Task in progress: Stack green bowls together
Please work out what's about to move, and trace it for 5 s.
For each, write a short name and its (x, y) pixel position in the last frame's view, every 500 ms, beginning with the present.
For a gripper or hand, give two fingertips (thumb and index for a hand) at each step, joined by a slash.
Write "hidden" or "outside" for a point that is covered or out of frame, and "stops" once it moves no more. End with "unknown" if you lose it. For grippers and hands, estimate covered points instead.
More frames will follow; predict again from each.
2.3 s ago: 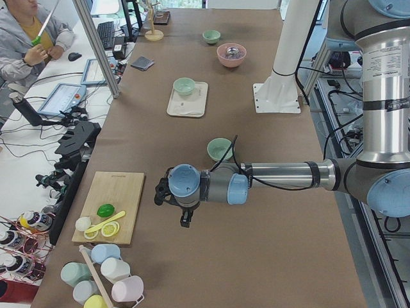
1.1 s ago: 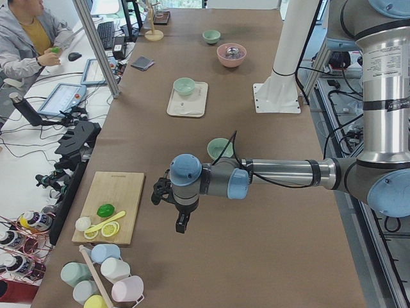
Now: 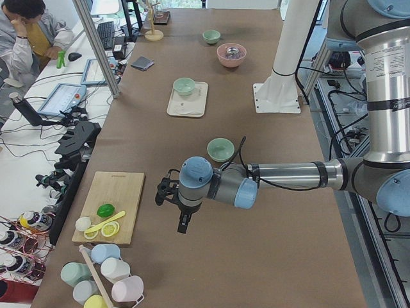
green bowl: (220, 150) (220, 150) (220, 150) (220, 150) (220, 150) (220, 150) (220, 150) (219, 145) (215, 137) (202, 116) (187, 93)
hand on the left: (22, 21)/(19, 18) (24, 21)/(19, 18) (25, 21)/(20, 17) (26, 21)/(21, 18) (27, 21)/(21, 18) (27, 21)/(21, 18) (27, 21)/(21, 18) (27, 22)/(21, 19) (27, 22)/(21, 20) (35, 28)/(33, 27) (45, 35)/(48, 35)
robot's left gripper: (183, 228)/(189, 205) (184, 223)/(190, 201) (181, 215)/(188, 193) (180, 198)/(184, 177) (184, 172)/(186, 154) (194, 162)/(196, 146) (206, 161)/(208, 147) (212, 162)/(214, 153) (214, 150)/(214, 150) (205, 117)/(205, 116) (187, 95)/(187, 94)
robot's right gripper: (205, 8)/(203, 3) (204, 10)/(202, 6) (201, 14)/(199, 9) (194, 22)/(194, 17) (191, 32)/(191, 27) (200, 34)/(200, 27) (203, 32)/(203, 26) (203, 31)/(203, 24) (205, 28)/(204, 21) (209, 27)/(207, 20) (210, 28)/(208, 22)

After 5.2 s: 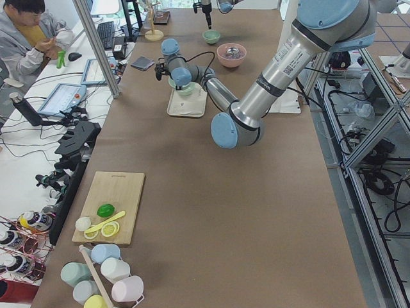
green bowl: (179, 81) (171, 78) (172, 78) (178, 81) (183, 84) stops
green bowl: (211, 37) (211, 37) (211, 37) (211, 37) (211, 37) (211, 37) (210, 38) (209, 39) (209, 39) (208, 39) (202, 41)
hand on the left: (50, 38)/(55, 39) (35, 28)/(29, 25) (29, 22)/(20, 18) (29, 21)/(22, 18) (28, 22)/(25, 19) (27, 26)/(30, 24) (29, 24)/(32, 21) (31, 21)/(33, 18) (32, 20)/(34, 16) (32, 20)/(34, 16) (29, 18)/(30, 14)
robot's left gripper: (181, 90)/(181, 89) (171, 87)/(171, 86) (174, 84)/(174, 84) (180, 87)/(180, 86) (184, 89)/(184, 85) (183, 86)/(181, 73) (178, 79)/(176, 66) (178, 79)/(176, 66) (179, 80)/(177, 66) (179, 79)/(178, 65) (182, 89)/(180, 75)
robot's right gripper: (211, 30)/(209, 24) (210, 33)/(208, 27) (209, 34)/(208, 29) (209, 34)/(208, 29) (210, 34)/(208, 29) (210, 34)/(209, 31) (209, 33)/(209, 33) (208, 34)/(208, 33) (209, 35)/(208, 31) (208, 34)/(208, 34) (203, 35)/(203, 35)

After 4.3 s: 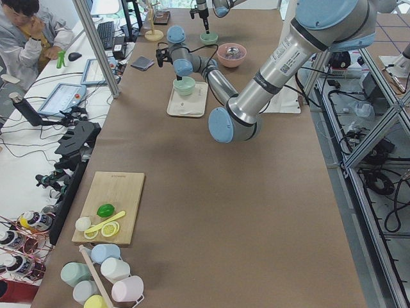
green bowl: (209, 39) (207, 40) (196, 43) (185, 47) (180, 54) (180, 64) (179, 73) (181, 77) (183, 80) stops
hand on the left: (32, 21)/(34, 17) (31, 20)/(33, 16) (27, 16)/(26, 11) (21, 11)/(18, 6) (19, 10)/(13, 4) (18, 11)/(12, 5) (18, 12)/(12, 7) (19, 13)/(13, 8) (20, 15)/(14, 9) (19, 15)/(12, 9) (19, 15)/(11, 9)
robot's left gripper: (179, 80)/(177, 66) (180, 81)/(178, 67) (184, 102)/(184, 87) (183, 132)/(187, 117) (183, 159)/(190, 144) (183, 165)/(190, 150) (182, 166)/(189, 150) (182, 165)/(189, 150) (179, 167)/(185, 150) (174, 188)/(182, 170) (190, 226)/(198, 204)
robot's right gripper: (209, 35)/(208, 32) (207, 35)/(207, 35) (195, 35)/(195, 35) (183, 39)/(183, 39) (182, 56)/(182, 55) (181, 67)/(181, 67) (182, 70)/(183, 70) (182, 71)/(184, 69) (175, 50)/(180, 47) (186, 24)/(187, 21) (197, 10)/(196, 5)

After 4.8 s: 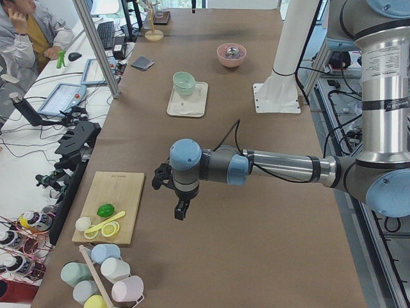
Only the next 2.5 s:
hand on the left: (18, 14)/(10, 9) (20, 15)/(12, 10) (21, 17)/(14, 11) (22, 19)/(15, 15) (26, 25)/(23, 21) (47, 35)/(52, 38)
robot's left gripper: (183, 216)/(192, 194) (194, 233)/(202, 211) stops
robot's right gripper: (194, 15)/(194, 10) (199, 6)/(197, 1) stops

